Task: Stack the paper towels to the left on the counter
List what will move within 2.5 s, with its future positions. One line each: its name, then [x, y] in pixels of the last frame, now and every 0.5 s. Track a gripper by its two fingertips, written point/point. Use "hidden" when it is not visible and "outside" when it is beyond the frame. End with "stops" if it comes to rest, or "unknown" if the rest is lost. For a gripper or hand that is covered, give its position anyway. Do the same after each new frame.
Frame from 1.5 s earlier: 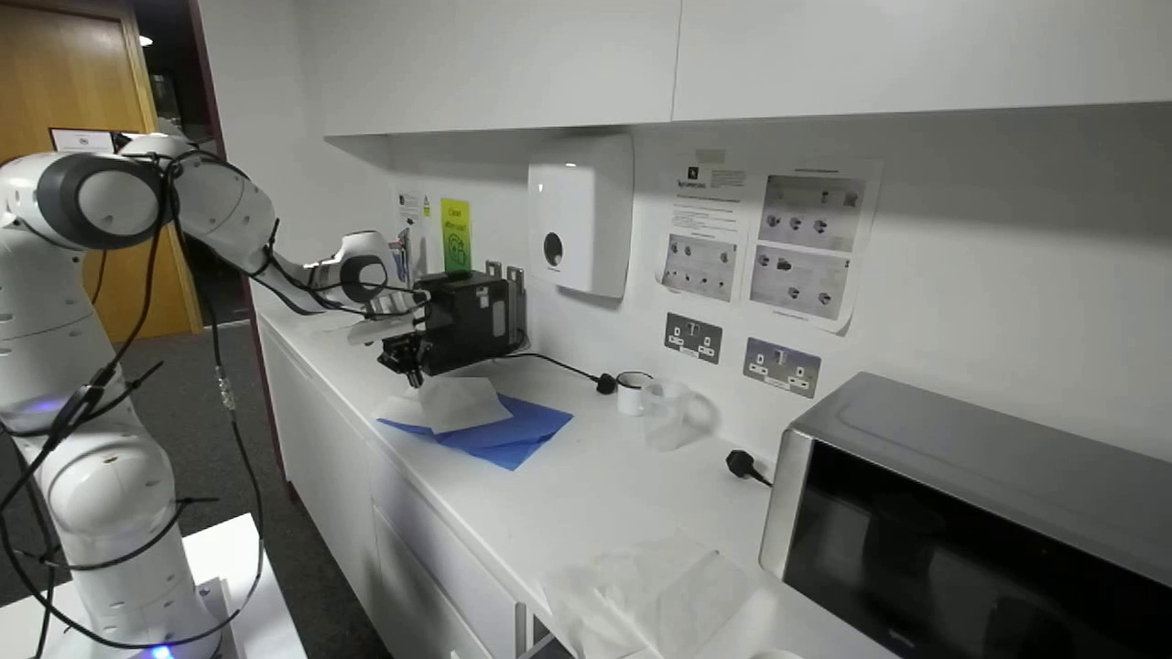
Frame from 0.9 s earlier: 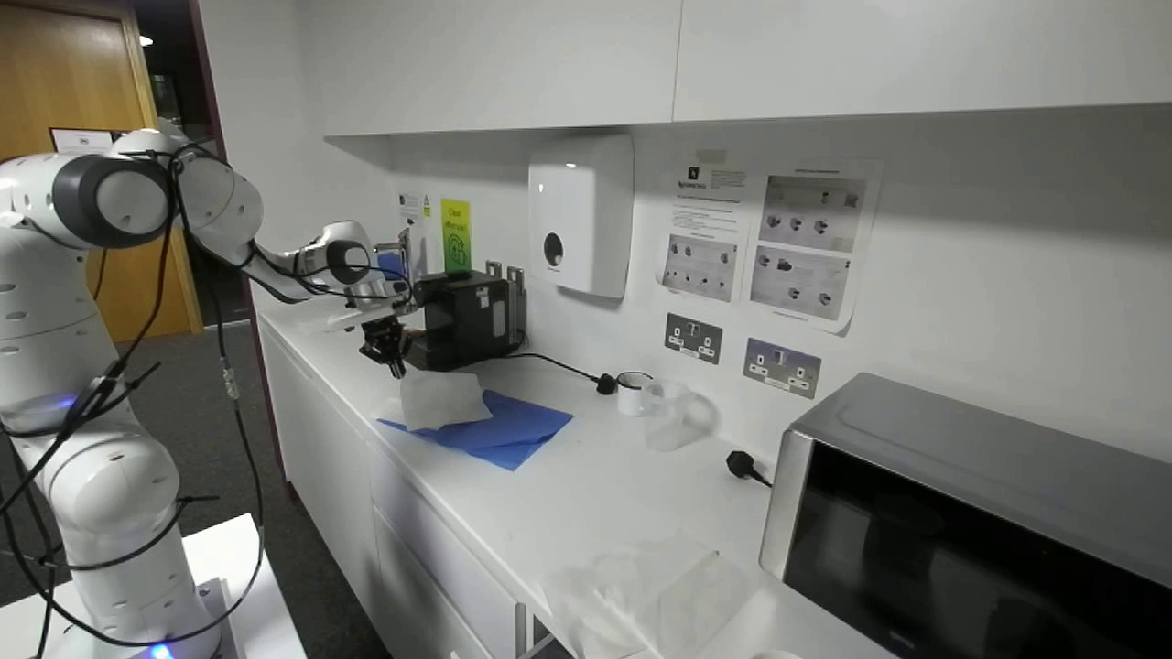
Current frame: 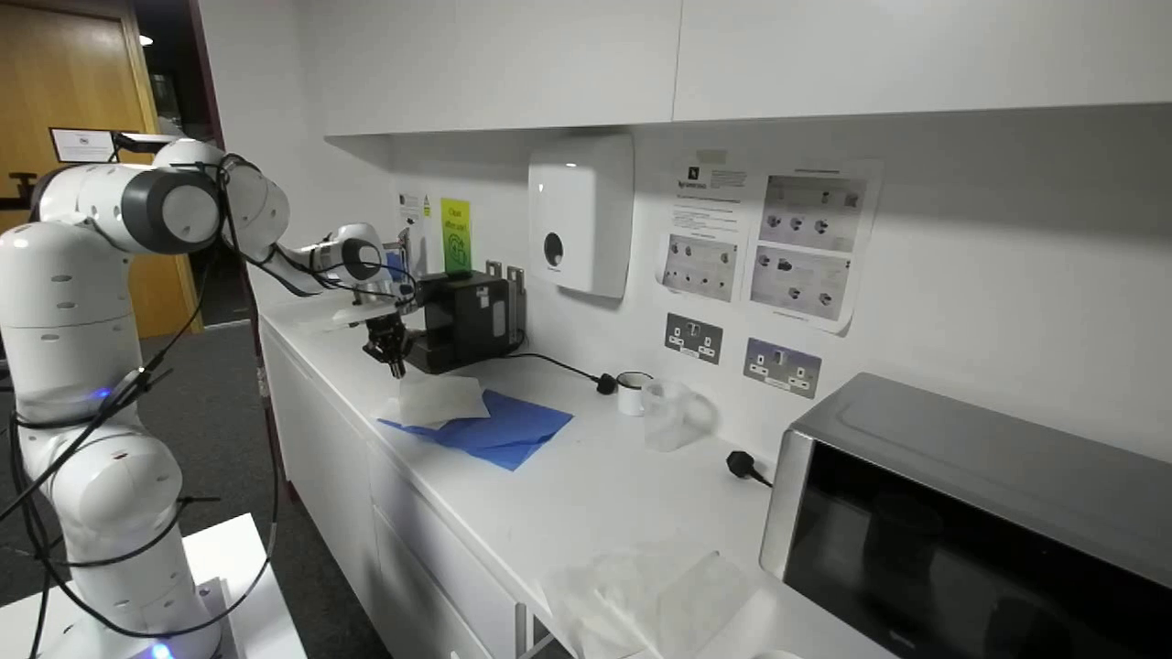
gripper: [402, 378]/[401, 378] [395, 375]/[395, 376] [392, 374]/[391, 374] [405, 371]/[384, 376] [430, 371]/[395, 384] [455, 390]/[419, 407]

